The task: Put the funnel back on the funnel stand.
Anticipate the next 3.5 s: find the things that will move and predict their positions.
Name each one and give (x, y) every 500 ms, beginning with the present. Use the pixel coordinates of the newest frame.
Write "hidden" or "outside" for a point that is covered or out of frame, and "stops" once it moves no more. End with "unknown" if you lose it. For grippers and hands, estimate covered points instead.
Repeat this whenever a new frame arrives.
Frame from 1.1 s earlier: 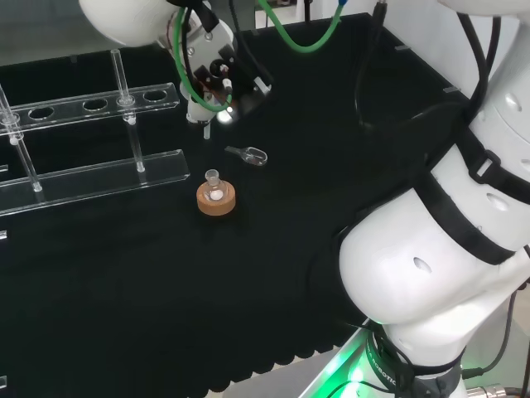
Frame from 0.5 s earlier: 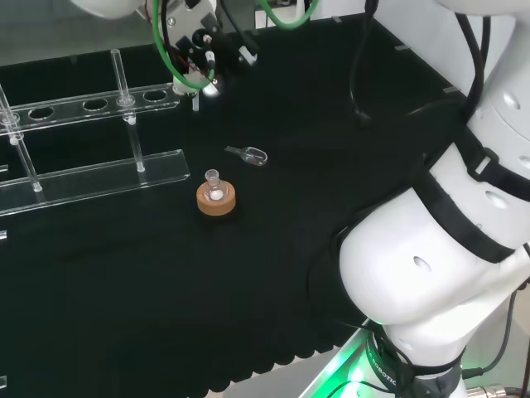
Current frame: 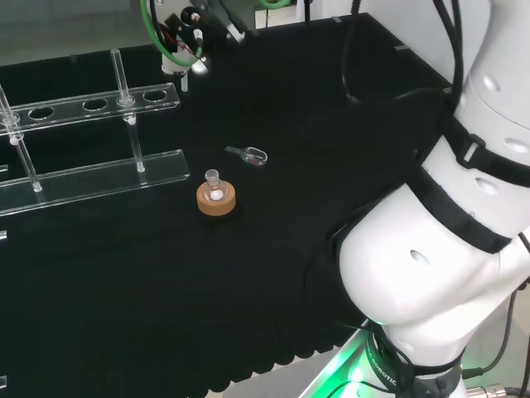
clear plastic funnel: (181, 63) (169, 51) (161, 51) (152, 60) (154, 67) (155, 75) (152, 84) (153, 92)
robot's hand: (177, 44) (166, 32) (158, 34) (146, 43) (146, 48) (150, 59) (151, 71) (138, 76)

